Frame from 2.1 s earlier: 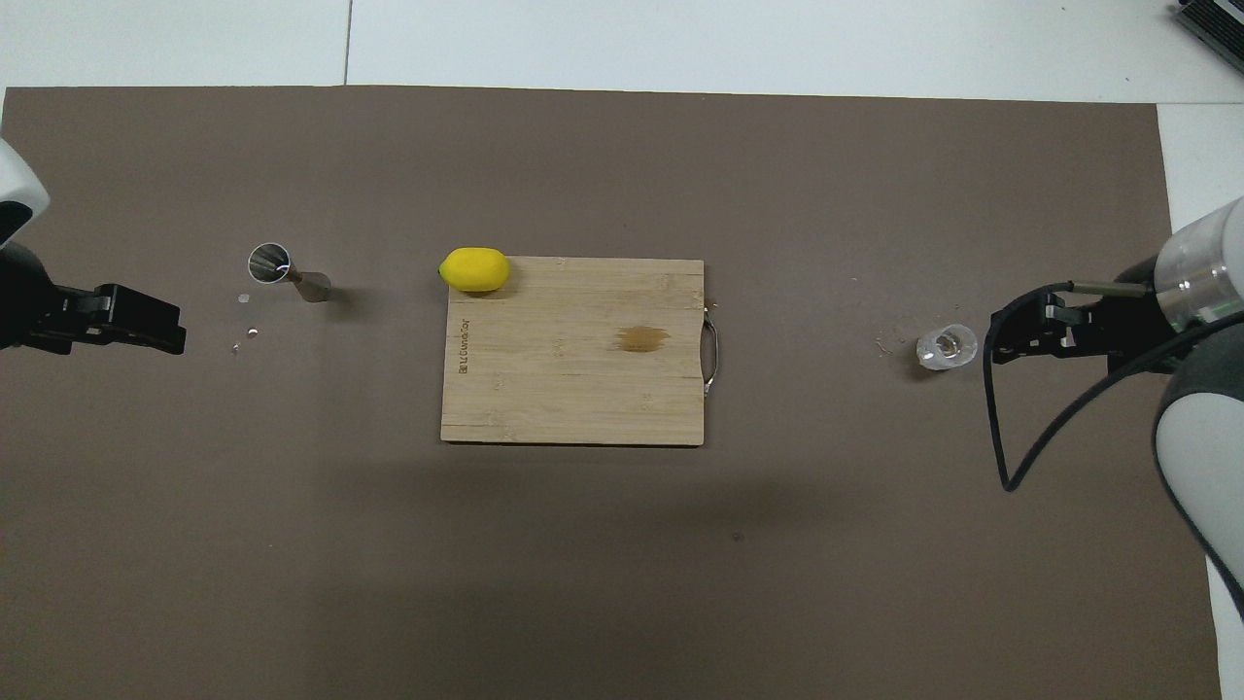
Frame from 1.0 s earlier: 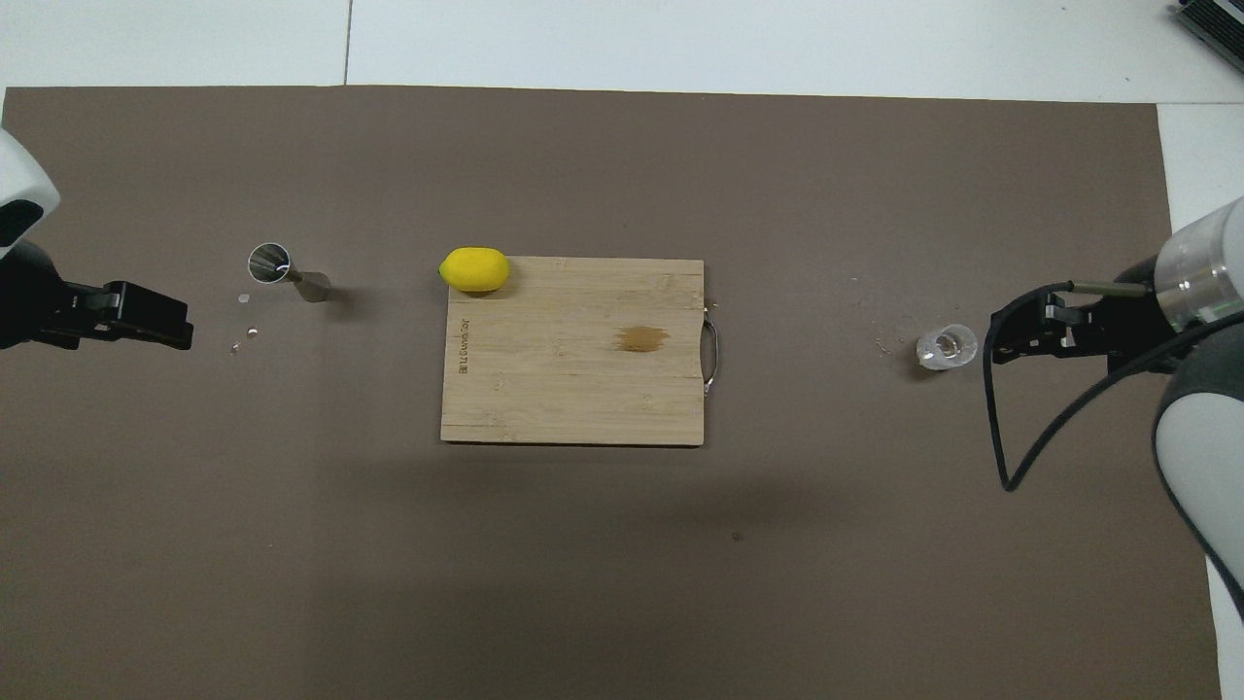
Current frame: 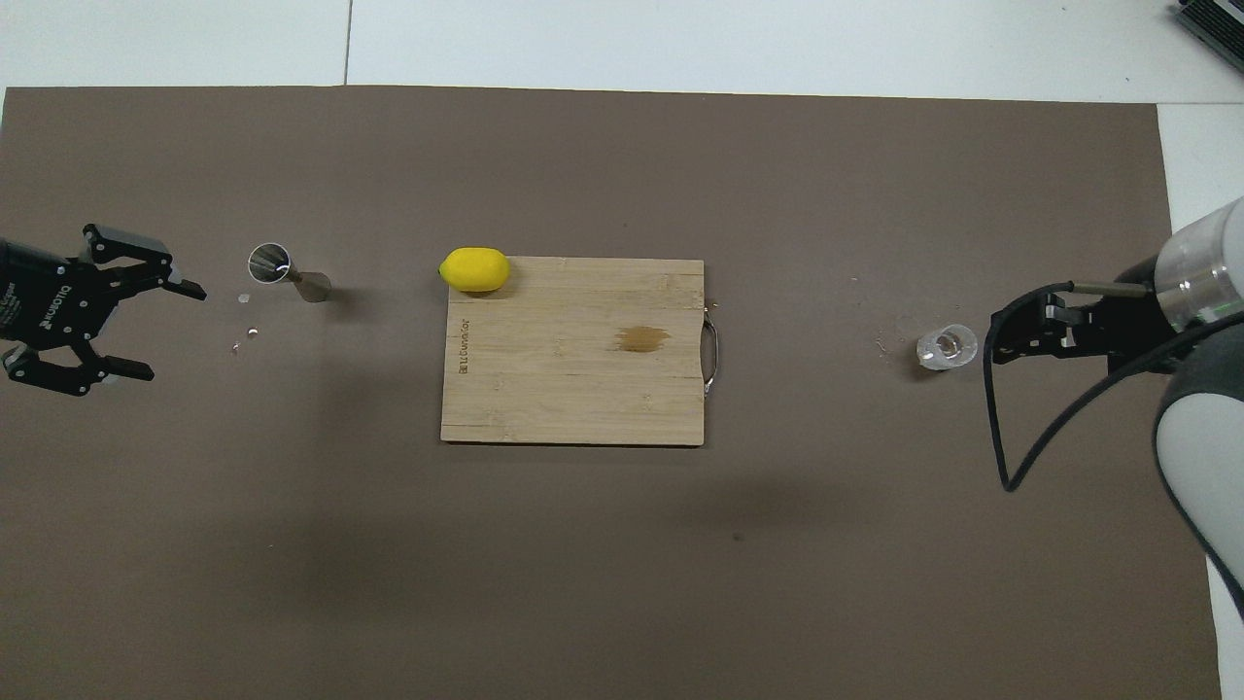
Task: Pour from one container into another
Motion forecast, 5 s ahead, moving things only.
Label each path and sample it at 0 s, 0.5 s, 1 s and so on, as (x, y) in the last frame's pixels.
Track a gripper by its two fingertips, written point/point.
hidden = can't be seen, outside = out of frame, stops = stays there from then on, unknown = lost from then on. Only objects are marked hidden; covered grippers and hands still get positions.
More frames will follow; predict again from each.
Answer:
metal jigger: (286, 272) (286, 272) (286, 272) (286, 272) (286, 272) (286, 272) (286, 272) (285, 269) (297, 251) (382, 223) (538, 244)
robot's left gripper: (197, 292)/(149, 366) (177, 239)/(196, 322) (181, 254)/(217, 315) (219, 248)/(256, 306) (238, 237)/(277, 292) (245, 230)/(285, 284) (249, 228)/(289, 279) (259, 232)/(289, 271) (264, 220)/(287, 251) (374, 179)/(393, 219) (532, 204)/(550, 245)

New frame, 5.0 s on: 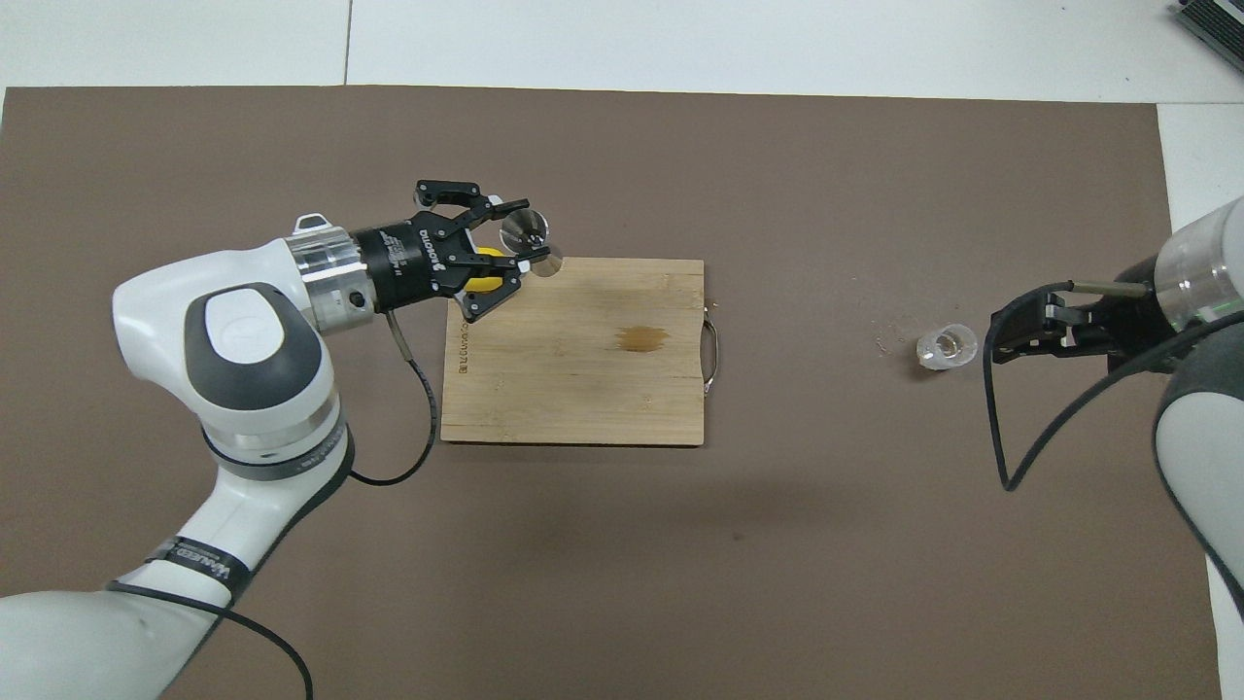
metal jigger: (531, 241) (629, 284) (648, 286) (653, 285) (658, 291) stops
robot's left gripper: (524, 202)/(542, 243) (632, 262)/(651, 299) (646, 252)/(665, 289) (651, 252)/(669, 288) (658, 257)/(675, 293) (652, 252)/(677, 304) (669, 238)/(699, 312) (596, 190)/(608, 275) (403, 138)/(393, 222) (271, 155)/(238, 231) (272, 261)/(191, 287)
robot's right gripper: (1109, 365)/(1001, 351) (1109, 365)/(1001, 351) (1109, 365)/(1001, 351) (1109, 365)/(1001, 351) (1116, 356)/(1013, 341) (1107, 347)/(1009, 309) (1071, 331)/(1004, 265) (1015, 319)/(985, 244) (994, 336)/(983, 264) (991, 355)/(980, 289) (965, 363)/(955, 297)

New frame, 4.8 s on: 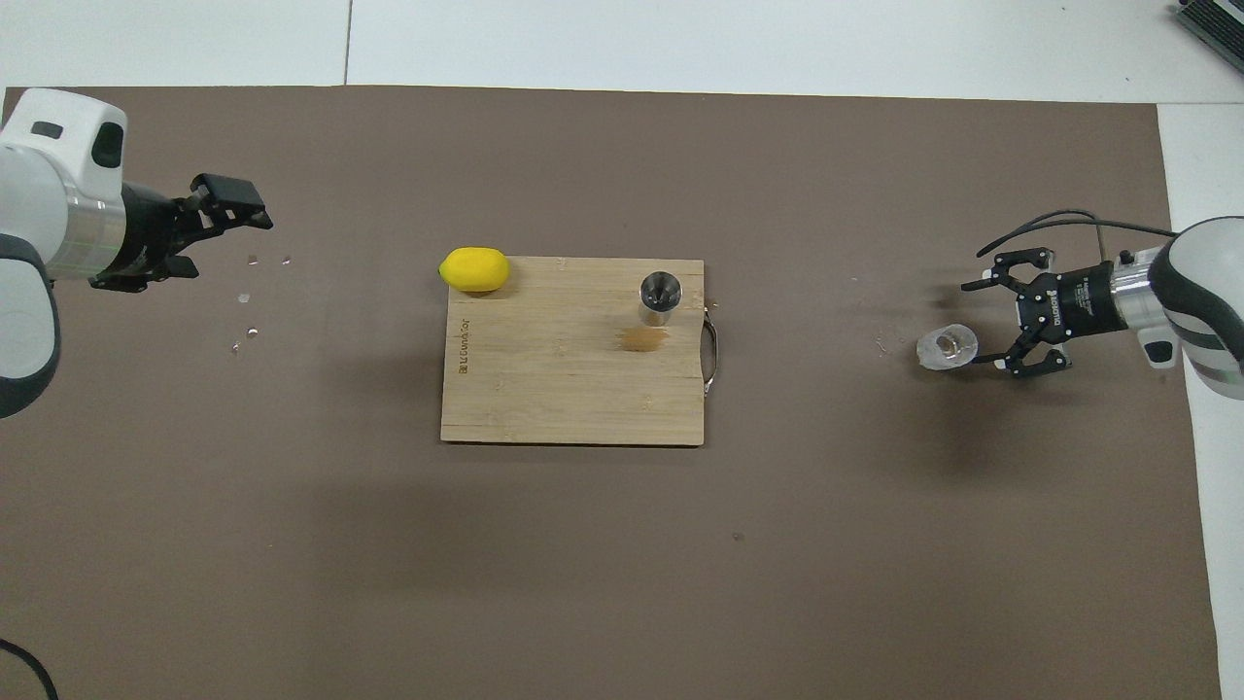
small clear glass: (947, 348) (944, 348) (943, 346) (942, 346) (941, 344) (939, 336) (909, 307) (858, 273) (774, 264) (721, 280) (698, 284)
robot's left gripper: (263, 223)/(193, 265) (272, 324)/(182, 327) (199, 343)/(93, 348) (179, 355)/(70, 355) (176, 350)/(67, 351) (172, 350)/(64, 351) (168, 350)/(60, 352) (170, 351)/(62, 353) (169, 345)/(61, 347) (176, 330)/(68, 331) (171, 330)/(63, 332)
robot's right gripper: (972, 357)/(962, 291) (956, 362)/(947, 297) (943, 373)/(933, 309) (932, 377)/(924, 313) (927, 375)/(919, 320) (918, 357)/(915, 323) (889, 330)/(888, 294) (831, 300)/(832, 262) (754, 294)/(753, 255) (717, 305)/(710, 266) (698, 309)/(685, 273)

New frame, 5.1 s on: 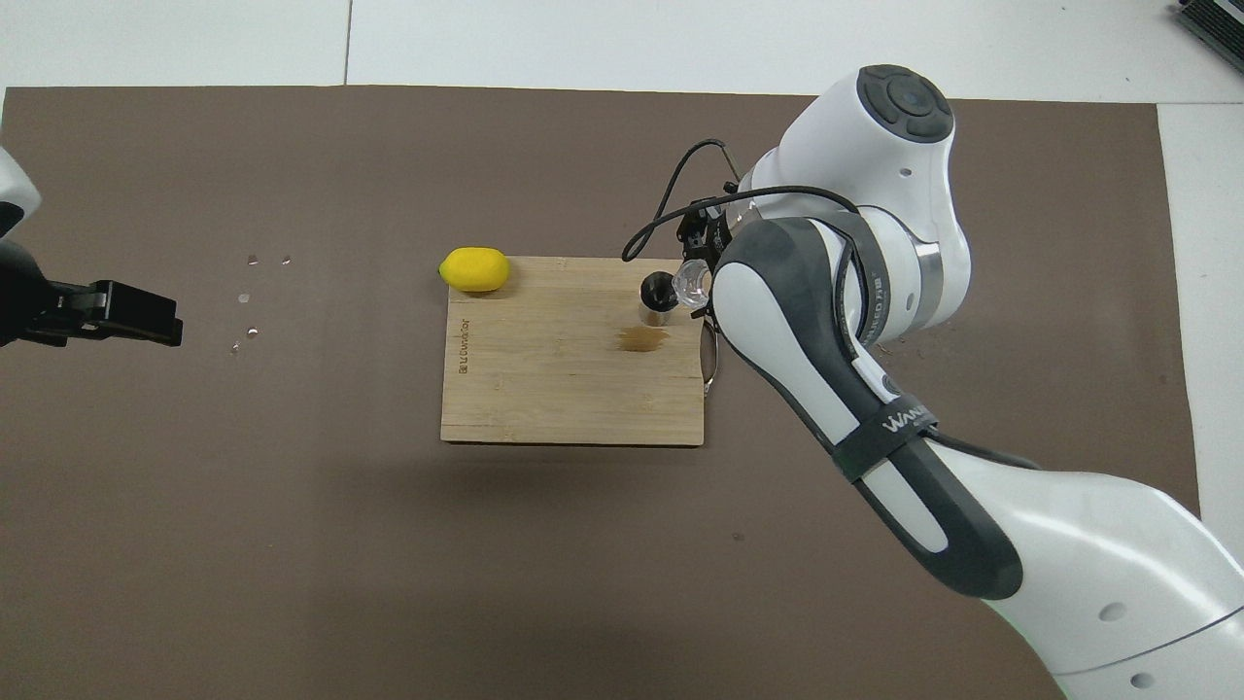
small clear glass: (694, 284) hidden hidden hidden hidden hidden hidden hidden hidden hidden (764, 262)
robot's right gripper: (699, 311)/(685, 275) (698, 309)/(680, 275) (707, 310)/(687, 277) (711, 313)/(688, 282) (708, 313)/(684, 283) (712, 310)/(688, 280) (706, 312)/(682, 283) (706, 312)/(682, 282) (703, 308)/(680, 277) (703, 305)/(680, 273) (730, 294)/(708, 262)

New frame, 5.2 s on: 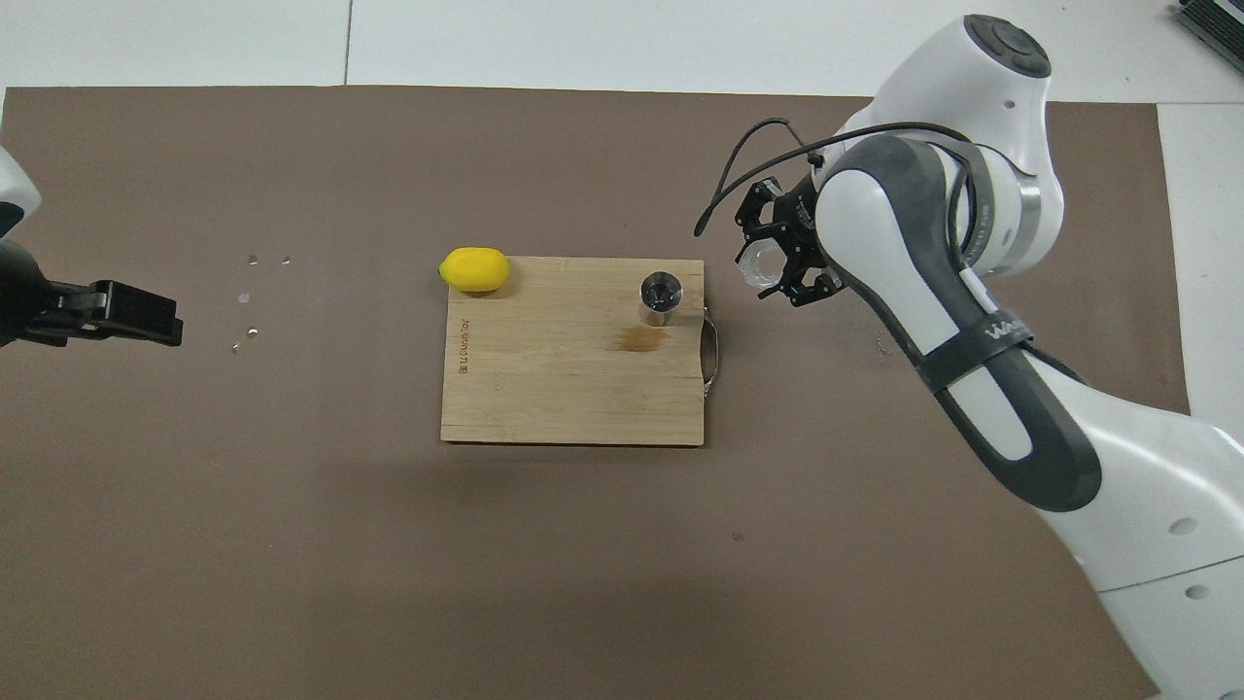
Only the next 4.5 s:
small clear glass: (764, 262) (850, 293) (923, 327) (928, 348) (924, 357) stops
robot's right gripper: (760, 292)/(739, 260) (831, 318)/(817, 285) (908, 348)/(899, 314) (908, 370)/(899, 337) (909, 389)/(890, 330) (947, 389)/(902, 332) (1040, 350)/(964, 320) (1095, 328)/(1000, 304) (1132, 318)/(1026, 305) (1138, 335)/(1030, 326)

